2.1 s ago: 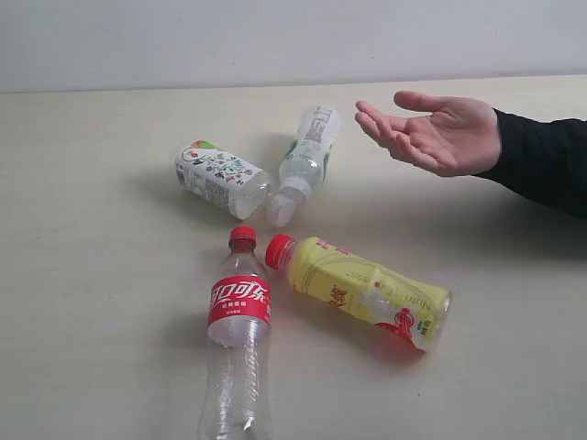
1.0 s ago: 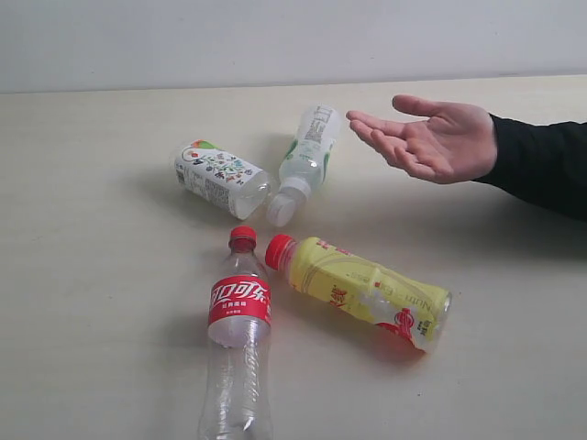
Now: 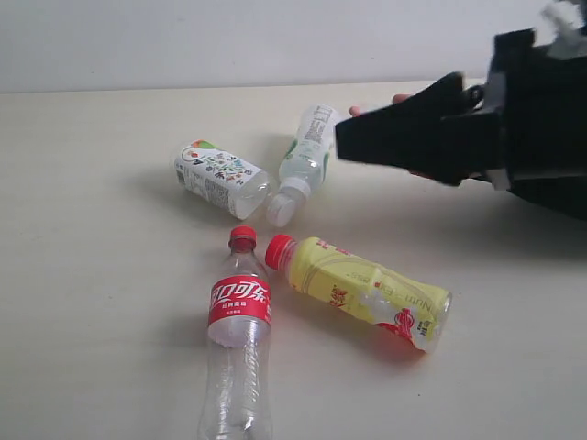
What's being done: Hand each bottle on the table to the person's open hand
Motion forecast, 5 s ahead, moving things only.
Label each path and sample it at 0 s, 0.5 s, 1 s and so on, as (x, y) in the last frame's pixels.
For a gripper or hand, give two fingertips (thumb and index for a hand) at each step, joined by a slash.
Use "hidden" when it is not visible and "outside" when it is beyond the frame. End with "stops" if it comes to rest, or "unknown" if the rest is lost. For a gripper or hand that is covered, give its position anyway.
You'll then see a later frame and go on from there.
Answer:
person's hand: (393, 99)/(350, 110) (393, 100)/(349, 111) (393, 102)/(349, 113) (393, 103)/(350, 115) (393, 105)/(350, 116) (392, 107)/(350, 120) (391, 108)/(349, 121) stops
robot's right gripper: (331, 145)/(331, 145) (287, 173)/(287, 173) (417, 116)/(418, 116) (395, 140)/(395, 140) (377, 187)/(420, 145) (387, 191)/(425, 145) (385, 188)/(419, 147) (388, 207)/(414, 176) (367, 257)/(407, 206) (367, 298)/(404, 236) (350, 317)/(387, 253)

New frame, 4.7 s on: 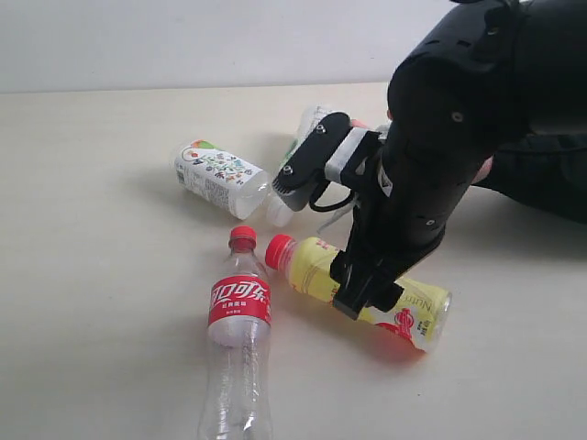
yellow bottle with red cap: (361, 290) (361, 292) (359, 299) (373, 287) (399, 260) (426, 233) (486, 191) (537, 142) (522, 147) (459, 134) (431, 133)
robot's right gripper: (360, 299)/(398, 236) (348, 325)/(383, 261) (355, 345)/(386, 285) (393, 356)/(417, 304) (398, 326)/(430, 271) (399, 292)/(445, 236) (472, 258)/(530, 202) (512, 217)/(580, 171) (509, 210)/(571, 174) (415, 138)/(470, 123) (399, 172)/(450, 158)

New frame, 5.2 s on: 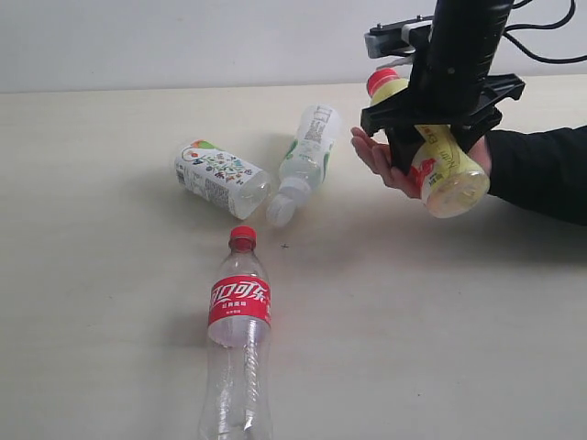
yellow bottle with red cap: (430, 147) (431, 148) (430, 148) (431, 147) (429, 144) (432, 133) (432, 126) (468, 101) hidden hidden hidden
person's hand: (394, 123)/(353, 130) (395, 123)/(355, 129) (398, 122)/(357, 126) (405, 118)/(361, 120) (410, 114)/(364, 117) (419, 91)/(368, 106) (423, 61)/(373, 99) (467, 32)/(420, 69) outside outside outside
robot's right gripper: (399, 175)/(449, 161) (399, 176)/(449, 161) (397, 177)/(456, 159) (406, 149)/(467, 129) (439, 52)/(497, 37) outside outside outside outside outside outside

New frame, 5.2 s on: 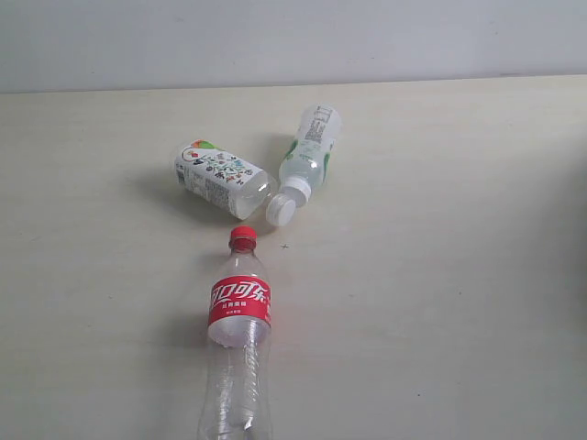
clear cola bottle with red label: (238, 341) (238, 341) (238, 341) (238, 341) (238, 341) (238, 341) (238, 341) (238, 341) (238, 341) (248, 342) (269, 317)
person's hand: outside outside outside outside (390, 88)/(335, 134) (388, 93)/(335, 134) (387, 98)/(336, 132) (387, 100)/(338, 128) outside outside outside
robot's right gripper: outside outside outside outside outside outside (417, 195)/(418, 194) (297, 264)/(298, 263) (212, 331)/(303, 285) (191, 361)/(276, 317) (246, 372)/(292, 339)

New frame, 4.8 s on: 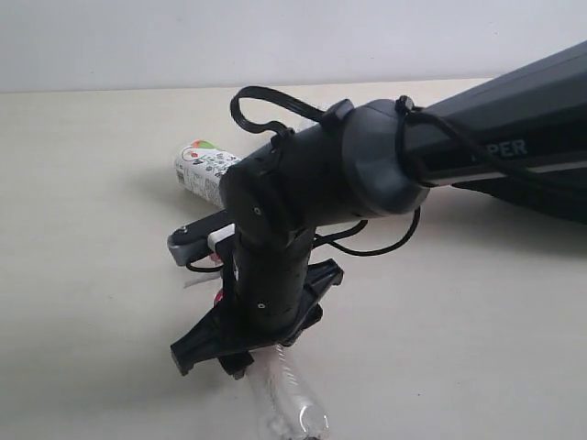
clear cola bottle with red label: (262, 345) (279, 275) (469, 136) (448, 145) (421, 160) (430, 155) (424, 147) (417, 140) (417, 139) (420, 138) (421, 131)
person's hand: outside (388, 106)/(341, 130) (387, 112)/(344, 127) (387, 112)/(345, 126) (387, 112)/(345, 127) (392, 112)/(348, 124) (398, 112)/(350, 121) (404, 112)/(352, 117) (405, 112)/(353, 115) (410, 112)/(360, 108) (414, 105)/(365, 100)
robot's right gripper: (235, 371)/(281, 342) (244, 304)/(295, 266) (418, 154)/(476, 138) (407, 159)/(456, 148) (389, 178)/(433, 166) (399, 174)/(442, 159) (392, 158)/(433, 142) (380, 162)/(440, 140) (382, 159)/(443, 136) (387, 120)/(450, 95) (414, 59)/(449, 49)

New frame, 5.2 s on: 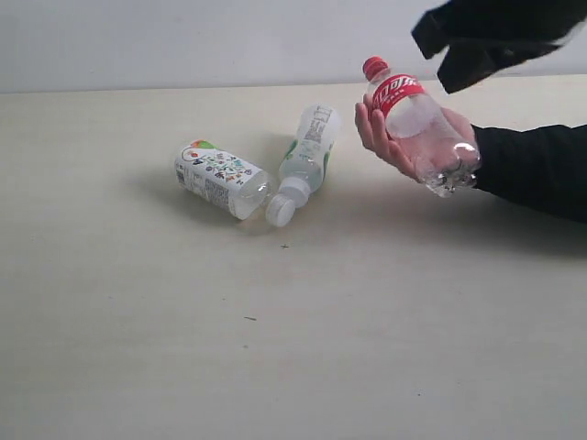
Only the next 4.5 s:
person's hand: (415, 101)/(366, 96) (494, 27)/(455, 38) outside outside outside outside outside outside outside (514, 0)/(464, 0)
robot's right gripper: (443, 86)/(449, 83) (530, 123)/(531, 123) (564, 80)/(564, 80) (570, 76)/(570, 76) outside outside outside outside outside outside

